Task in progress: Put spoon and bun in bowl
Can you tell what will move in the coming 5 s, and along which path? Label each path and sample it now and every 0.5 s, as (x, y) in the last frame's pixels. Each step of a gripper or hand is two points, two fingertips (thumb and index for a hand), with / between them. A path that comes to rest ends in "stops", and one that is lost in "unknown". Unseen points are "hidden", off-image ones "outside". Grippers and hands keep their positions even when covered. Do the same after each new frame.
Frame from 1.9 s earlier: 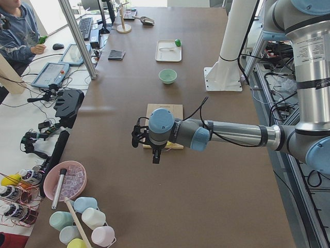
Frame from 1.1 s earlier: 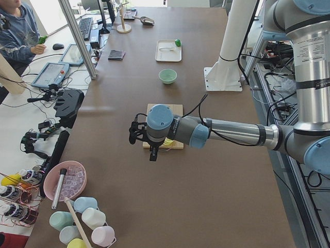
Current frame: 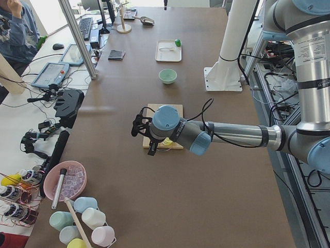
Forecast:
white spoon: (167, 49) (167, 49) (167, 49) (167, 49) (167, 49) (167, 49) (165, 50) (163, 56) (164, 68) (164, 73) (163, 74)
person's hand: (11, 5)/(11, 1) (17, 11)/(17, 7) (27, 24)/(29, 23) (38, 38)/(42, 38) (44, 45)/(48, 47) stops
robot's left gripper: (151, 150)/(156, 132) (151, 133)/(154, 118) (152, 124)/(154, 111) (153, 122)/(155, 110) (153, 122)/(155, 110) (153, 122)/(155, 110) (154, 122)/(156, 110) (154, 120)/(156, 109) (155, 120)/(157, 108) (159, 120)/(160, 108) (163, 122)/(165, 112)
robot's right gripper: (165, 12)/(165, 9) (165, 26)/(165, 23) (168, 39)/(168, 36) (168, 48)/(168, 44) (166, 50)/(167, 47) (166, 50)/(166, 49) (163, 51)/(163, 50) (162, 60)/(162, 60) (165, 71)/(166, 71) (160, 70)/(165, 69) (154, 64)/(161, 62)

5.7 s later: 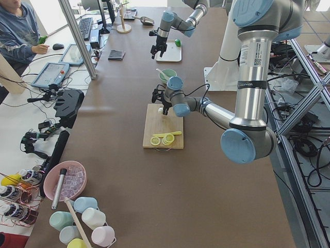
white bun: (162, 110) (165, 98) (168, 86) (171, 77) stops
person's hand: (44, 45)/(48, 47) (44, 45)/(48, 47) (44, 45)/(48, 47) (44, 45)/(48, 46) (43, 44)/(48, 45) (42, 44)/(47, 45) (33, 30)/(37, 28) (21, 12)/(25, 9) (28, 23)/(32, 21) (36, 37)/(41, 38) (40, 41)/(44, 43)
robot's left gripper: (164, 112)/(164, 109) (168, 83)/(168, 81) (173, 71)/(174, 68) (168, 77)/(170, 67) (154, 97)/(158, 86) (143, 128)/(150, 116) (149, 155)/(155, 139) (151, 167)/(158, 151) (153, 174)/(159, 158) (156, 181)/(161, 164) (152, 178)/(159, 160)
robot's right gripper: (152, 59)/(159, 57) (155, 49)/(162, 47) (156, 44)/(162, 41) (157, 43)/(162, 40) (160, 37)/(164, 33) (162, 23)/(164, 18) (165, 10)/(165, 6) (164, 6)/(163, 2) (160, 8)/(159, 4) (158, 9)/(157, 5) (156, 10)/(155, 6)

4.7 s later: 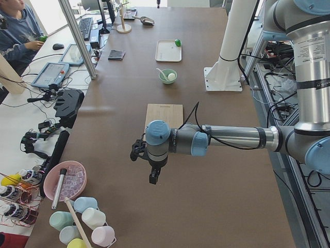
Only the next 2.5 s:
robot's left gripper: (155, 181)/(161, 163) (153, 177)/(159, 160) (152, 179)/(157, 161) (146, 177)/(151, 158) (145, 176)/(150, 157) (146, 180)/(151, 161)

